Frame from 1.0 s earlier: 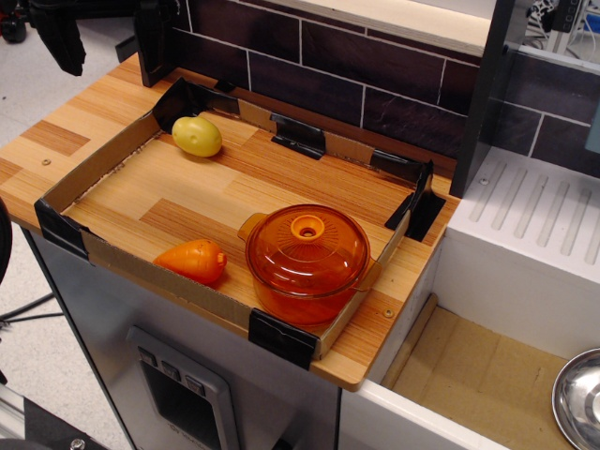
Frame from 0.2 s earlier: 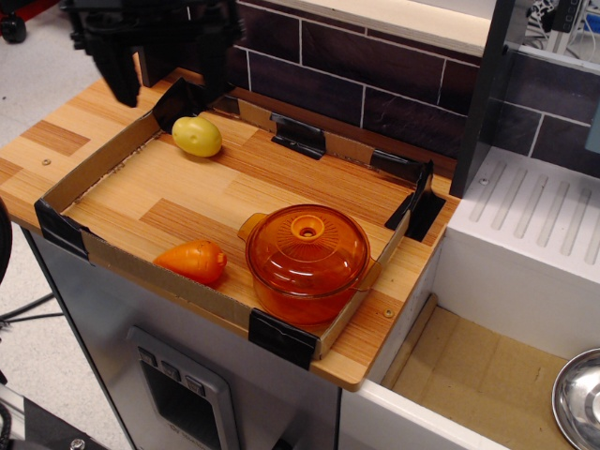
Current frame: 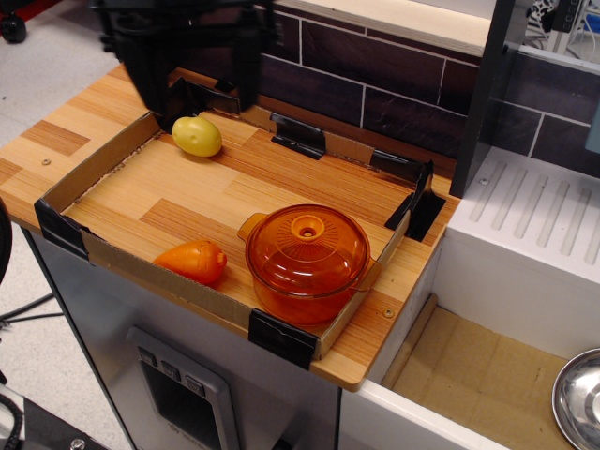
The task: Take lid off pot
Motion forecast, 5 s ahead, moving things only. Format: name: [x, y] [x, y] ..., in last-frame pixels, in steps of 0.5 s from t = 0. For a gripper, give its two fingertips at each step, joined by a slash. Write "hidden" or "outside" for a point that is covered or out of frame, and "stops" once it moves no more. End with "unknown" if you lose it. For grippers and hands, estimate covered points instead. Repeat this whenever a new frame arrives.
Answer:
orange transparent pot lid: [307, 248] [307, 248] [307, 248] [307, 248] [307, 248] [307, 245] [305, 231] [306, 161] [296, 143] [293, 154] [289, 165]
black robot gripper: [157, 112]/[247, 110] [223, 168]/[310, 167] [244, 197]/[326, 199] [249, 212]/[329, 215] [262, 240]/[343, 246] [278, 249]/[330, 252] [280, 235]/[323, 238] [283, 163]/[326, 161] [279, 146]/[318, 143] [276, 150]/[316, 147] [272, 154]/[315, 151]

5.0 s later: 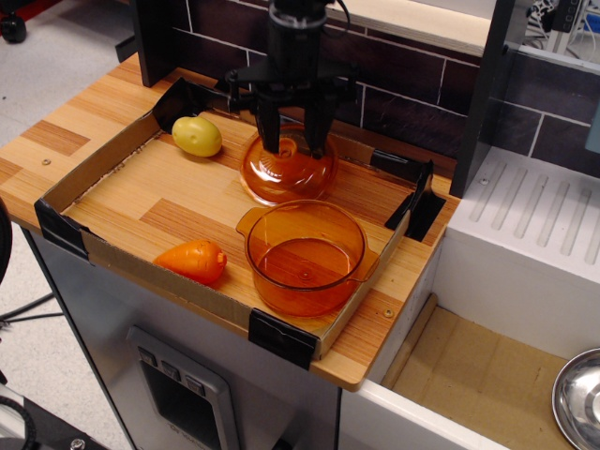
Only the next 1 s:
orange transparent pot lid: [289, 165] [285, 175] [282, 186]
black robot gripper: [272, 154]/[315, 151] [265, 135]/[324, 131] [258, 115]/[333, 112]

